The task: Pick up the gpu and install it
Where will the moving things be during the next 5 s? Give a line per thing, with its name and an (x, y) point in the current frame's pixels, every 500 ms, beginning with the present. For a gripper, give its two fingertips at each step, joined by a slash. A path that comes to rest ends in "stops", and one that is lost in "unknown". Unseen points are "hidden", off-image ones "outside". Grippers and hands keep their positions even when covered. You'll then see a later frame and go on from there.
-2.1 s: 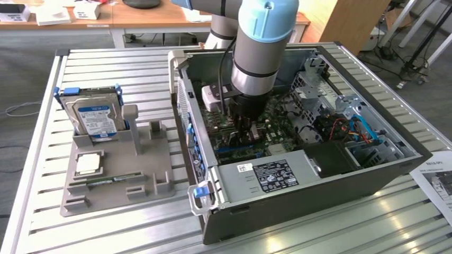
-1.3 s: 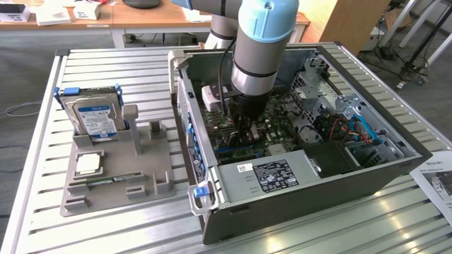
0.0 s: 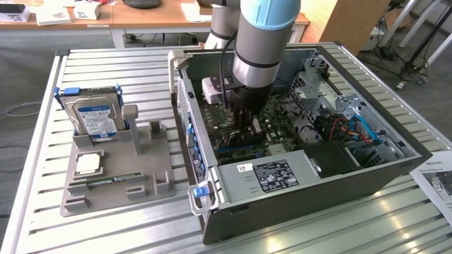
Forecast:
black robot gripper: (243, 142)/(237, 130) (245, 135)/(237, 123) (246, 131)/(237, 119) (246, 130)/(237, 118) (246, 130)/(237, 118) (245, 128)/(238, 119) (243, 125)/(240, 121) stops

